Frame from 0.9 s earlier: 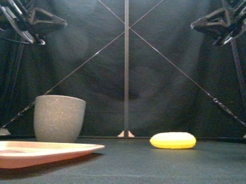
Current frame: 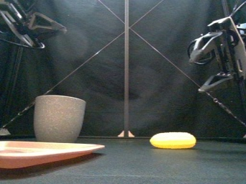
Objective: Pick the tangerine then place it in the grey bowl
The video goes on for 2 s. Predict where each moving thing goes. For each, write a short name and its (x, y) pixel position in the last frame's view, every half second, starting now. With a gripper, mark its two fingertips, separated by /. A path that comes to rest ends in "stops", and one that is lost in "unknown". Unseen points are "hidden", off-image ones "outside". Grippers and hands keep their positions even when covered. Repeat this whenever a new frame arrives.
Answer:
left gripper: (66, 29)/(65, 31) (67, 30)/(66, 32) (66, 33)/(65, 35) (66, 35)/(64, 37) (65, 37)/(64, 40)

